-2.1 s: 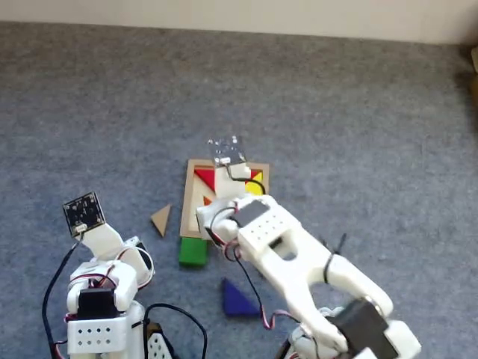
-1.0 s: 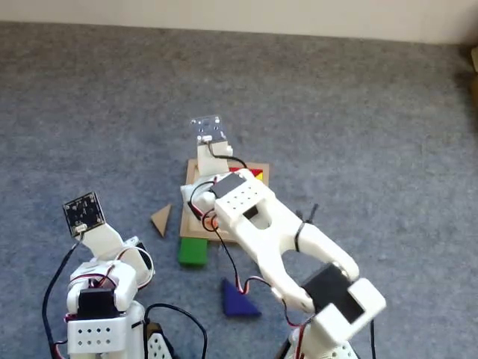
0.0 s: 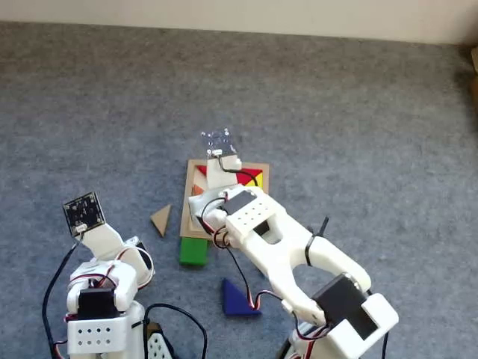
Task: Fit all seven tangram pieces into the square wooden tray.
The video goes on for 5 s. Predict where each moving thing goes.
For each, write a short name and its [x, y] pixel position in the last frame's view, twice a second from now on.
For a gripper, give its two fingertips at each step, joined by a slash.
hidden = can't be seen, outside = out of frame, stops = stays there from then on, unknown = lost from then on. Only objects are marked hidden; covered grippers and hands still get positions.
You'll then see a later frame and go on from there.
orange parallelogram: [205, 204] [205, 204] [204, 199] hidden [204, 192] [205, 191] hidden [202, 188] stops
right gripper: [208, 216]/[223, 212] [208, 216]/[223, 212] [205, 212]/[218, 207] [197, 202]/[210, 198] [206, 191]/[217, 188] [214, 201]/[223, 200] [207, 194]/[217, 191] [208, 186]/[218, 185] [235, 215]/[246, 213] [243, 234]/[255, 231] [246, 247]/[261, 244]

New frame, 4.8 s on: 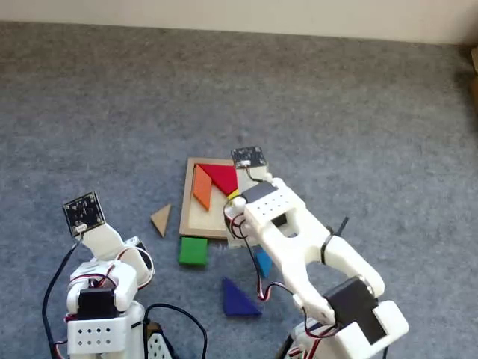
small light blue triangle: [264, 263] [264, 263] [267, 262] [270, 261] hidden hidden hidden [273, 226] [274, 226] [276, 219] [260, 215]
right gripper: [243, 243]/[257, 240] [249, 253]/[266, 250] [254, 254]/[271, 252] [258, 254]/[276, 252] [264, 244]/[281, 243] [262, 230]/[279, 231] [262, 227]/[278, 229] [265, 222]/[282, 225] [268, 220]/[284, 223] [270, 213]/[286, 216] [254, 209]/[270, 211]

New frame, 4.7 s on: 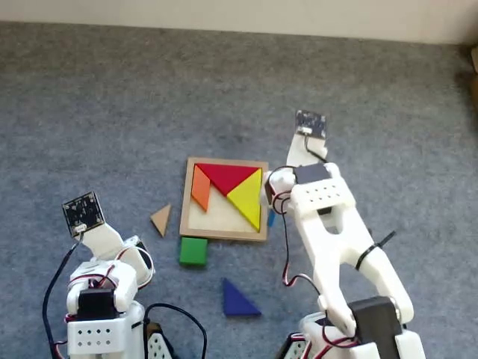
small light blue triangle: [276, 215] [249, 215] [226, 215] hidden [225, 211] hidden hidden [223, 206] [222, 203] [217, 194] [217, 199]
right gripper: [270, 209]/[286, 212] [243, 210]/[259, 211] [220, 210]/[236, 209] [215, 206]/[231, 204] [218, 204]/[234, 203] [220, 207]/[236, 206] [222, 210]/[238, 209] [229, 221]/[242, 219] [229, 220]/[239, 218] [221, 205]/[231, 203] [228, 212]/[238, 210]

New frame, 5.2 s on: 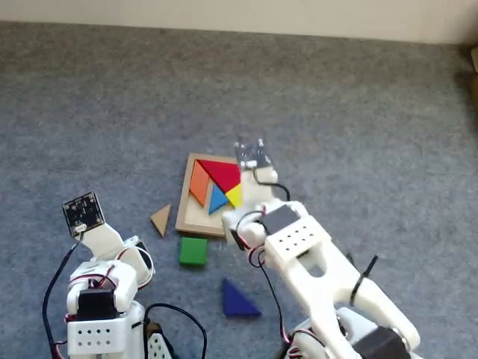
dark purple triangle: [238, 301] [238, 301] hidden hidden hidden [261, 266] hidden hidden hidden hidden hidden
right gripper: [240, 233]/[252, 230] [229, 281]/[245, 271] [230, 299]/[247, 286] [231, 313]/[249, 298] [235, 298]/[252, 286] [249, 273]/[267, 264] [250, 270]/[269, 261] [248, 273]/[266, 264] [247, 276]/[265, 267] stops

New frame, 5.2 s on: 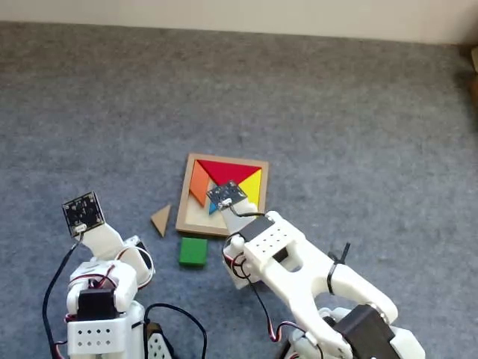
right gripper: [248, 277]/[266, 268] [248, 277]/[266, 268] [251, 281]/[269, 271] [259, 288]/[276, 278] [260, 290]/[278, 279] [264, 295]/[282, 284] [268, 289]/[286, 278] [280, 275]/[299, 268] [286, 274]/[305, 268] [279, 282]/[296, 272] [282, 287]/[300, 277]

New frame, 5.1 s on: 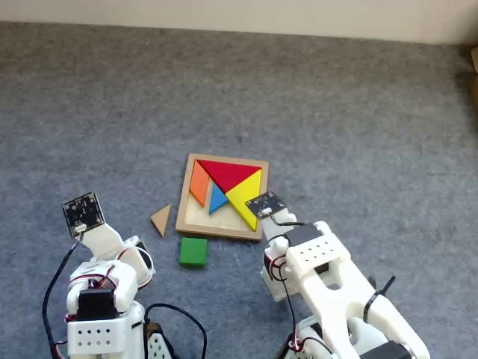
right gripper: [283, 288]/[300, 277] [282, 285]/[299, 274] [282, 285]/[299, 275] [282, 286]/[299, 275] [275, 274]/[292, 264] [236, 245]/[251, 233] [213, 231]/[228, 219] [194, 220]/[209, 209] [206, 206]/[225, 194] [216, 210]/[229, 202] [216, 205]/[226, 198]

